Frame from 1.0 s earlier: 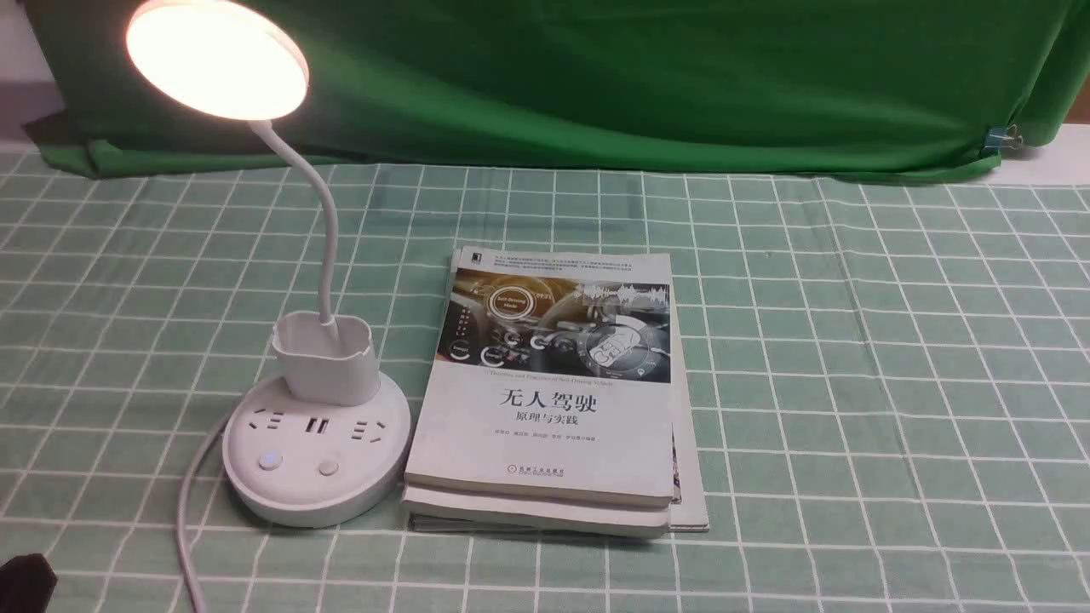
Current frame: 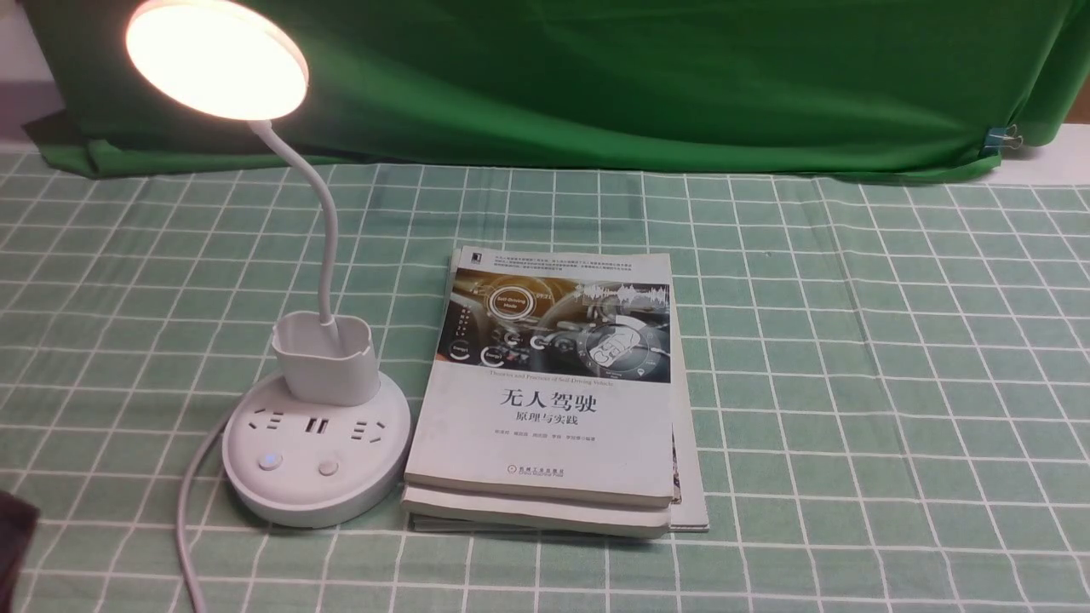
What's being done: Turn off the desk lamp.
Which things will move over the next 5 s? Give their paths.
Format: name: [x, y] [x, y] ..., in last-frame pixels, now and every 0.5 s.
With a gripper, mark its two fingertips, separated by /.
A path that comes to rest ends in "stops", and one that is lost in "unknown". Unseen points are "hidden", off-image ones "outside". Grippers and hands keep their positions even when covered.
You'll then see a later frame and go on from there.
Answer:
robot's left gripper: outside [24, 451]/[24, 451] [205, 518]/[205, 518] [305, 467]/[305, 467] [331, 450]/[331, 450] [337, 471]/[337, 471] [287, 448]/[287, 448] [132, 485]/[132, 485] [98, 549]/[98, 549] [39, 517]/[39, 517] [16, 581]/[16, 581]

